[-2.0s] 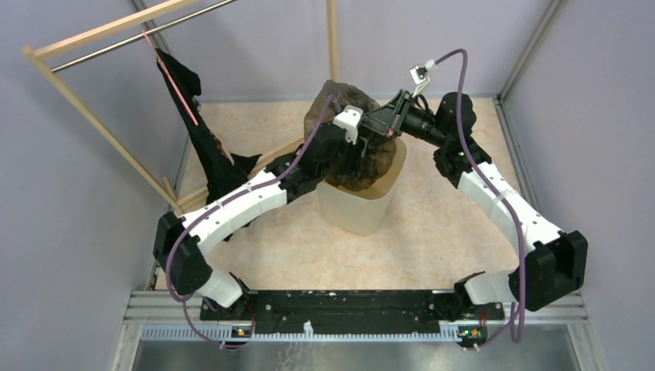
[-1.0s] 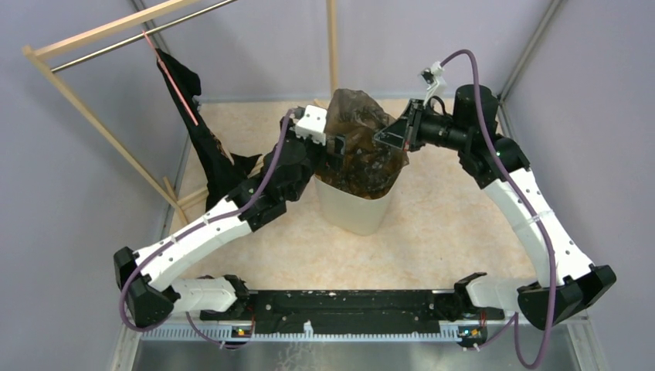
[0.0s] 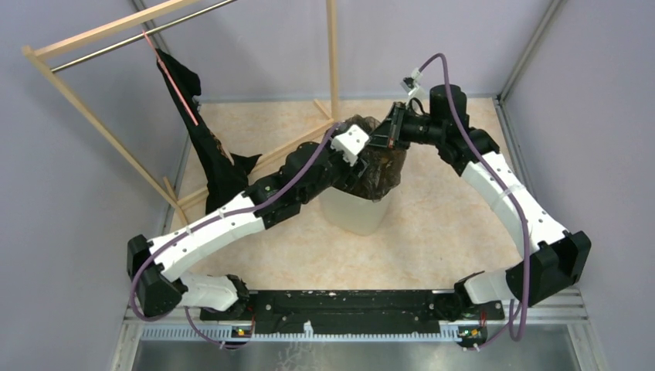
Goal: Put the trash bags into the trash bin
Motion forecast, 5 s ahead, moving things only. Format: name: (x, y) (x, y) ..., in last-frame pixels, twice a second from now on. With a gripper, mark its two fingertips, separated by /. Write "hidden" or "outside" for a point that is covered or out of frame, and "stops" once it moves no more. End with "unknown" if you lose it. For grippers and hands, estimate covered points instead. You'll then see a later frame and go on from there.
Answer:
dark translucent trash bag: (367, 159) (360, 164) (361, 166) (362, 164) (363, 165) (364, 164) (361, 158) (359, 155) (359, 155) (357, 161) (357, 167)
robot's left gripper: (347, 146)/(366, 163) (290, 123)/(325, 134) (316, 130)/(351, 142) (346, 164)/(371, 172) (349, 167)/(367, 171) (349, 168)/(349, 168) (328, 162)/(328, 162) (328, 166)/(328, 166) (328, 169)/(328, 169) (319, 187)/(319, 187) (318, 197)/(318, 197)
robot's right gripper: (362, 141)/(362, 141) (359, 154)/(359, 154) (355, 151)/(355, 151) (349, 147)/(349, 147) (347, 146)/(347, 146) (348, 143)/(353, 145) (375, 135)/(388, 128) (391, 142)/(408, 141) (392, 142)/(395, 141) (405, 154)/(405, 154) (412, 169)/(412, 169)

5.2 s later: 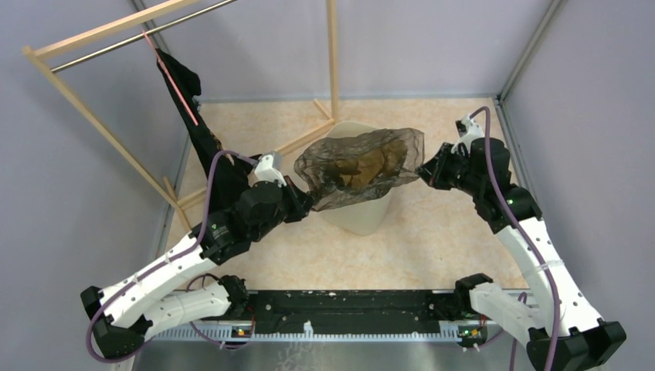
dark translucent trash bag: (358, 167) (359, 171) (358, 175) (356, 170) (357, 168) (355, 166) (356, 166) (354, 166) (356, 163) (357, 160) (354, 150)
robot's left gripper: (315, 198)/(315, 198) (312, 204)/(312, 204) (312, 206)/(312, 206) (312, 202)/(313, 201) (291, 202)/(309, 200) (285, 181)/(313, 178) (278, 166)/(297, 163) (284, 158)/(296, 156) (291, 157)/(298, 156) (296, 154)/(297, 154) (299, 141)/(299, 141)
robot's right gripper: (417, 169)/(417, 169) (422, 172)/(422, 172) (424, 181)/(424, 181) (413, 165)/(414, 165) (417, 158)/(433, 158) (402, 147)/(427, 140) (398, 136)/(419, 121) (382, 144)/(399, 121) (376, 136)/(390, 115) (377, 118)/(378, 117) (376, 104)/(377, 103)

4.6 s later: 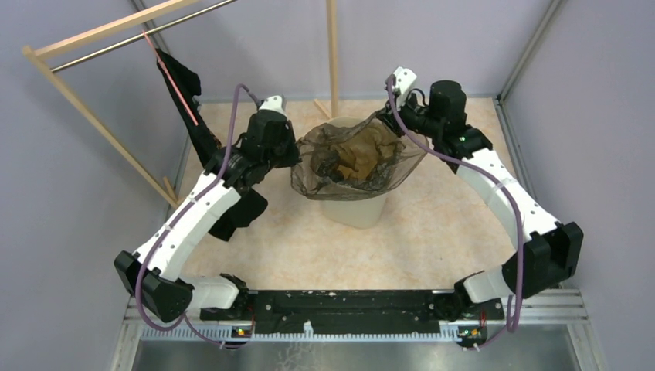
robot's left gripper: (298, 150)/(298, 150) (299, 137)/(299, 137) (301, 137)/(301, 137) (305, 155)/(305, 155) (307, 159)/(307, 159) (309, 168)/(309, 168) (310, 167)/(310, 167) (308, 177)/(308, 177) (304, 187)/(304, 187) (308, 196)/(308, 196) (310, 196)/(310, 196)
robot's right gripper: (376, 114)/(377, 114) (376, 102)/(378, 101) (380, 109)/(383, 108) (385, 115)/(389, 114) (402, 113)/(423, 115) (413, 133)/(424, 136) (409, 130)/(411, 131) (410, 148)/(410, 148) (406, 165)/(406, 165) (405, 173)/(405, 173) (414, 167)/(430, 170)

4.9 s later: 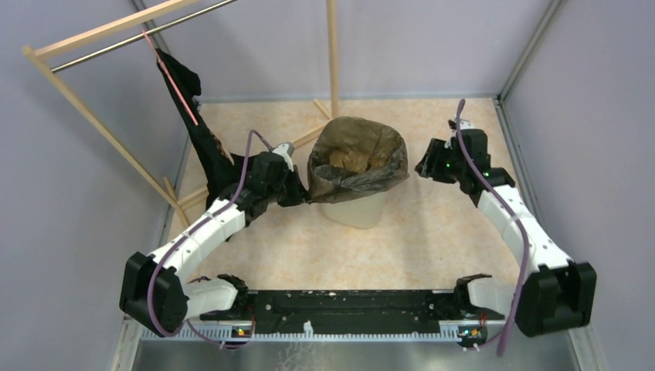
robot's right gripper: (416, 168)/(429, 171) (383, 179)/(402, 179) (378, 183)/(399, 187) (378, 192)/(386, 195) (378, 200)/(385, 202) (380, 201)/(382, 201) (386, 209)/(402, 211) (381, 191)/(394, 194) (383, 196)/(392, 199) (382, 207)/(392, 210) (387, 191)/(399, 194)

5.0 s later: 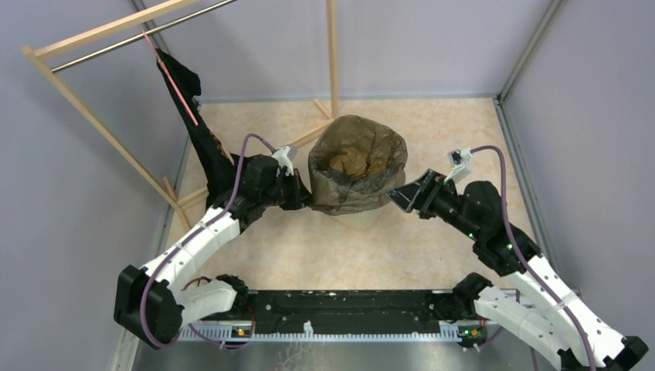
robot's right gripper: (386, 190)/(398, 193) (384, 196)/(388, 197) (383, 192)/(388, 194) (384, 210)/(384, 210) (387, 216)/(388, 216) (395, 223)/(399, 223) (399, 145)/(425, 139) (345, 163)/(363, 154) (358, 183)/(363, 180) (353, 194)/(356, 193) (346, 207)/(354, 204)

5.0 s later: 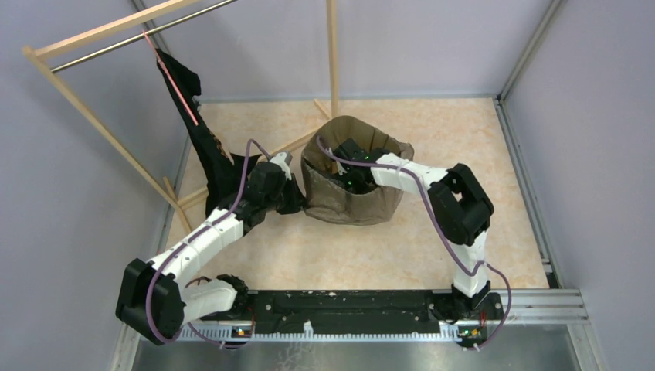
robot's left gripper: (308, 202)/(308, 202) (303, 203)/(308, 202) (287, 203)/(307, 202) (273, 179)/(300, 183) (259, 171)/(285, 182) (283, 181)/(297, 183) (302, 195)/(313, 194) (306, 202)/(315, 201) (307, 207)/(315, 206) (301, 208)/(312, 207) (298, 194)/(312, 193)
robot's right gripper: (346, 208)/(353, 204) (341, 210)/(351, 206) (341, 213)/(358, 205) (338, 209)/(358, 199) (335, 201)/(358, 189) (337, 205)/(355, 196) (334, 204)/(354, 194) (333, 199)/(353, 190) (334, 180)/(353, 172) (371, 154)/(398, 145) (432, 148)/(452, 156)

